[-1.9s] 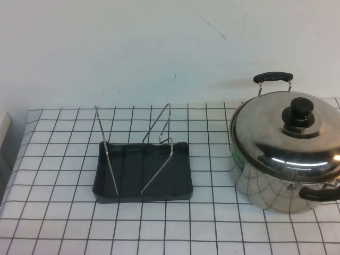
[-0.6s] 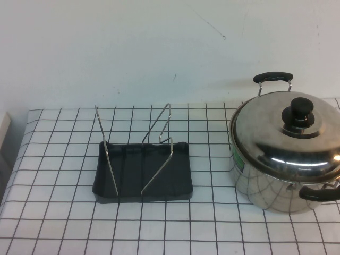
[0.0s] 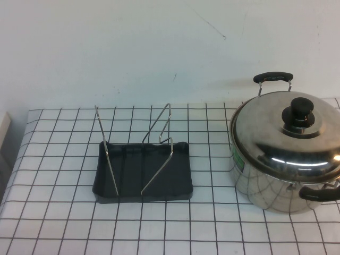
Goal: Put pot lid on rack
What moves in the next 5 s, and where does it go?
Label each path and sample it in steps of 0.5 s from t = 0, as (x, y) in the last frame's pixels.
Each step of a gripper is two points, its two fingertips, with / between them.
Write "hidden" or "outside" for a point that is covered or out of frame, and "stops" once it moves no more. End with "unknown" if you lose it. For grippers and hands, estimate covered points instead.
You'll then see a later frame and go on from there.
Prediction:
steel pot lid with black knob: (292, 136) (292, 136) (292, 136) (292, 136) (292, 136) (292, 136) (292, 136) (292, 136) (298, 122) (304, 106) (321, 100)
robot's right gripper: outside outside outside outside outside outside (289, 114)/(320, 105) (278, 110)/(308, 101) (279, 106)/(303, 100) (293, 78)/(311, 74) (335, 51)/outside

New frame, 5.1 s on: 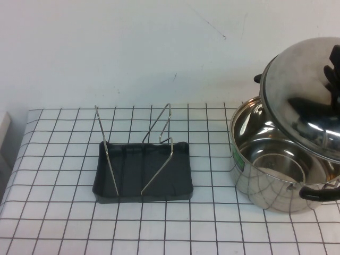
steel pot lid with black knob: (325, 100) (316, 108) (309, 109) (302, 106) (294, 99) (285, 93) (282, 91) (280, 96) (278, 97) (245, 97) (231, 85)
robot's left gripper: outside outside outside (29, 187)/(29, 187) (114, 121)/(121, 117) (176, 95)/(193, 88) (227, 79)/(248, 70) (230, 71)/(251, 57) (232, 73)/(247, 61) (235, 72)/(246, 63) (245, 76)/(246, 76)
robot's right gripper: (338, 52)/outside (322, 62)/outside (321, 63)/outside (311, 56)/(329, 51) (301, 37)/(315, 35) (299, 39)/(315, 33) (299, 39)/(315, 34) (291, 49)/(308, 40) (288, 56)/(305, 47) (287, 58)/(305, 48) (281, 60)/(310, 45)

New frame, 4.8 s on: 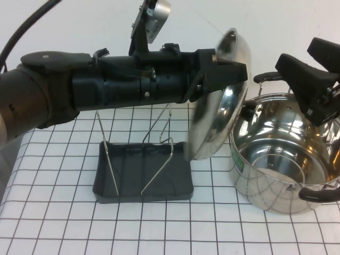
steel pot lid with black knob: (221, 97) (246, 68) (181, 69) (146, 73) (141, 95) (142, 119) (151, 120) (148, 128) (147, 134) (145, 135) (142, 134)
robot's left gripper: (243, 74)/(244, 73) (260, 34)/(261, 33) (211, 37)/(211, 36) (153, 13)/(154, 13) (149, 61)/(150, 60) (148, 77)/(149, 76) (163, 83)/(164, 83) (165, 92)/(166, 92) (160, 101)/(177, 87) (151, 105)/(167, 91) (144, 110)/(159, 96)
robot's right gripper: (281, 61)/(310, 47) (283, 49)/(311, 32) (303, 56)/(338, 30) outside outside outside outside outside outside outside outside

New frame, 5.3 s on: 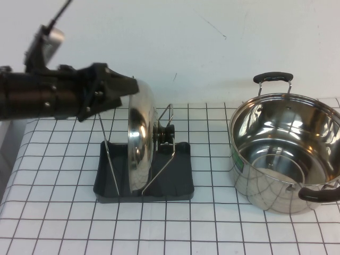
robot's left gripper: (123, 99)/(137, 87) (62, 57)/(63, 57) outside outside outside stops

